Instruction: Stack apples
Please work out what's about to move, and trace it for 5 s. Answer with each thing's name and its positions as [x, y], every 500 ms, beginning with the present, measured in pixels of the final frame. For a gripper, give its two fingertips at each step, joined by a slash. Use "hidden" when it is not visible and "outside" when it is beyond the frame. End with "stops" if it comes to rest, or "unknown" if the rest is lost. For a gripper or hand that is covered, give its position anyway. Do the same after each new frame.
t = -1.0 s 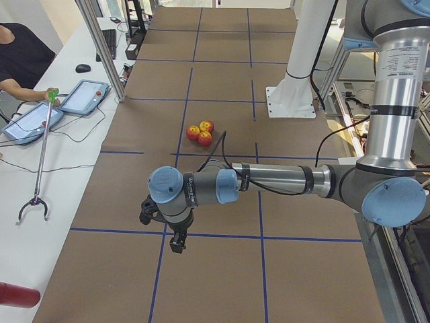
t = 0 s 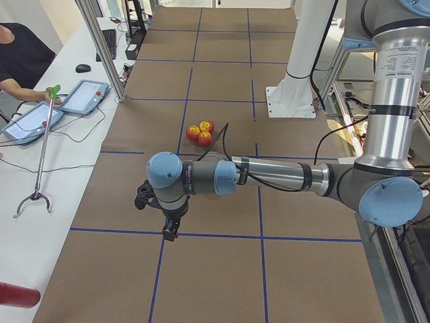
red-yellow apple: hidden hidden [204, 183] [204, 183] [204, 183] [204, 183] [204, 179] [200, 158] [198, 140] [202, 129] [203, 124]
robot's left gripper: [176, 237]/[185, 212] [179, 203]/[185, 182] [187, 188]/[189, 170] [197, 184]/[197, 168] [198, 186]/[199, 171] [202, 190]/[202, 175] [205, 192]/[205, 178] [203, 175]/[204, 163] [197, 144]/[197, 133] [203, 133]/[203, 122] [205, 131]/[204, 120]

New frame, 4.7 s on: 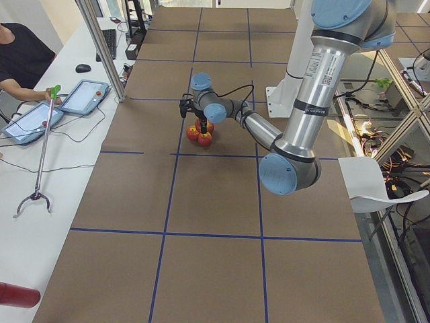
robot's left gripper: [204, 133]/[204, 122] [205, 130]/[204, 120] [204, 133]/[203, 122] [204, 133]/[203, 122] [203, 134]/[203, 120] [198, 127]/[198, 114] [184, 142]/[188, 128] [172, 208]/[181, 187] [175, 257]/[183, 230] [181, 255]/[186, 228] [187, 253]/[193, 227]

